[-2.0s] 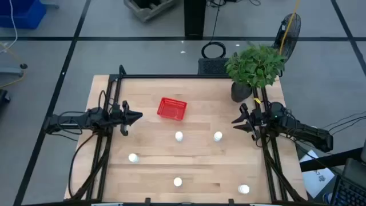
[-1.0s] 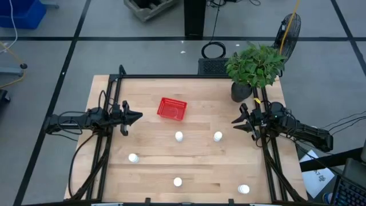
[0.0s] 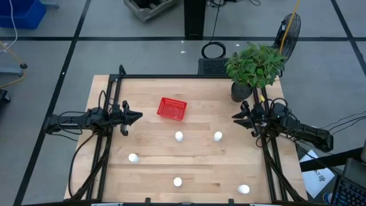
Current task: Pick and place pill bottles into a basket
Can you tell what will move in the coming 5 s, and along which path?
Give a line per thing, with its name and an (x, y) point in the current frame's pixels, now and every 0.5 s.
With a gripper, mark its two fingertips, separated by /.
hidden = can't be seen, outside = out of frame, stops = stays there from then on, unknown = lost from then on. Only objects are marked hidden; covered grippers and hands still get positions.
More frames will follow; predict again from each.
white pill bottle: (218, 136) (218, 136) (218, 136) (218, 136) (218, 136) (216, 136) (214, 137) (211, 137) (202, 128) (192, 118) (182, 108)
robot's right gripper: (233, 121)/(232, 118) (236, 124)/(234, 121) (219, 139)/(218, 129) (217, 138)/(219, 126) (216, 139)/(219, 128) (216, 140)/(218, 130) (216, 138)/(218, 132) (211, 139)/(212, 133) (202, 128)/(203, 123) (190, 122)/(191, 116) (182, 108)/(184, 103)

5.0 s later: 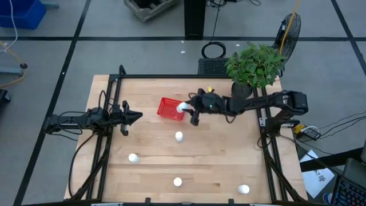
robot's right gripper: (182, 108)/(184, 103) (179, 106)/(180, 101) (178, 107)/(180, 102) (178, 109)/(179, 104) (178, 110)/(179, 105) (177, 111)/(178, 102) (179, 135)/(177, 125) (181, 141)/(179, 128) (179, 139)/(178, 127) (178, 137)/(178, 125) (178, 140)/(178, 129)

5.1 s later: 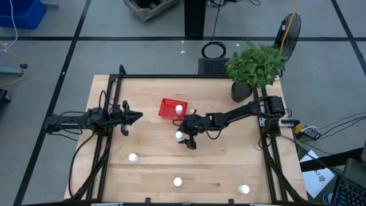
white pill bottle: (179, 136) (179, 136) (179, 136) (177, 135) (177, 116) (180, 112) stops
robot's right gripper: (178, 141)/(177, 130) (178, 139)/(177, 129) (178, 137)/(177, 131) (175, 135)/(175, 130) (175, 117)/(176, 112) (179, 113)/(180, 107) stops

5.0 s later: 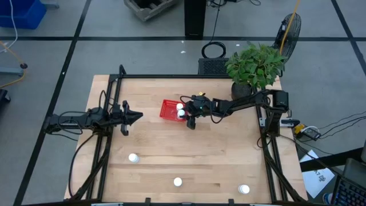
robot's right gripper: (179, 115)/(181, 110) (179, 117)/(180, 111) (178, 119)/(179, 110) (191, 132)/(190, 122) (220, 165)/(217, 154) (242, 186)/(238, 175) (246, 186)/(243, 175) (247, 198)/(244, 185) (249, 197)/(247, 181) (248, 199)/(246, 183) (247, 199)/(245, 183)

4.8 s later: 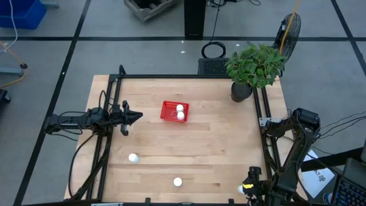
white pill bottle: (244, 189) (243, 189) (243, 189) (236, 183) (229, 177) (213, 163) (198, 149) (187, 134) (179, 121) (175, 114) (172, 109)
robot's right gripper: (247, 199)/(246, 183) (246, 197)/(244, 183) (245, 196)/(244, 186) (244, 193)/(243, 186) (233, 184)/(232, 177) (214, 166)/(213, 159) (199, 150)/(198, 144) (188, 139)/(186, 132) (181, 114)/(180, 107) (170, 105)/(169, 99) (173, 109)/(172, 104)

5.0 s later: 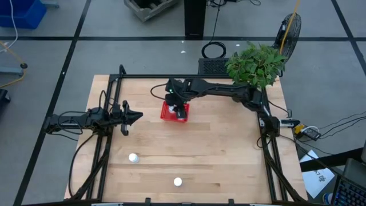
white pill bottle: (172, 109) (171, 113) (173, 115) (173, 116) stops
robot's right gripper: (173, 109)/(172, 104) (172, 114)/(171, 109) (173, 117)/(172, 111) (172, 120)/(171, 114) (172, 121)/(169, 113) (174, 129)/(173, 125) (195, 137)/(195, 137) (220, 133)/(220, 133) (234, 126)/(234, 126) (242, 120)/(242, 120) (246, 114)/(246, 114)

